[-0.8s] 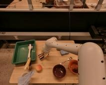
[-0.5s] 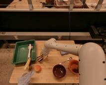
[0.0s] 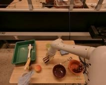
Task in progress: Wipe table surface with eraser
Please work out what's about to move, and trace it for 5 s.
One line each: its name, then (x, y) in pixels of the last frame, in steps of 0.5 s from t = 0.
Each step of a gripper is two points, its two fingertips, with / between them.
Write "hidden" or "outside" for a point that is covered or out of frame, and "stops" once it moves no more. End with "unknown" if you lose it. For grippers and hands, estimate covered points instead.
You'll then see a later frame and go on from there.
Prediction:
striped eraser: (47, 59) (54, 60) (49, 60) (44, 59) (40, 59) (46, 60) (53, 59) (50, 58) (43, 57) (39, 57) (42, 58)
robot's right gripper: (47, 57)/(47, 57) (54, 58)/(54, 58) (53, 54)/(53, 54) (45, 54)/(45, 53) (40, 57)/(40, 56) (45, 58)/(45, 57) (55, 58)/(54, 57) (54, 55)/(54, 54) (45, 54)/(44, 53) (38, 55)/(38, 54) (41, 56)/(41, 55)

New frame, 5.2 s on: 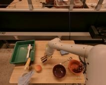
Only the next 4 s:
striped eraser: (45, 59) (50, 61) (50, 57) (49, 54) (43, 55) (42, 57) (45, 61) (48, 62) (50, 56)
peach: (38, 68) (38, 68) (38, 68) (38, 68) (38, 68) (38, 69) (38, 70) (39, 73) (40, 77)
robot's right gripper: (45, 57)/(45, 56) (51, 59)/(51, 59) (51, 55)/(51, 54) (51, 51)/(50, 51) (43, 53)/(43, 52) (42, 55)/(41, 55) (43, 62)/(43, 61) (51, 59)/(51, 59) (51, 54)/(50, 54)

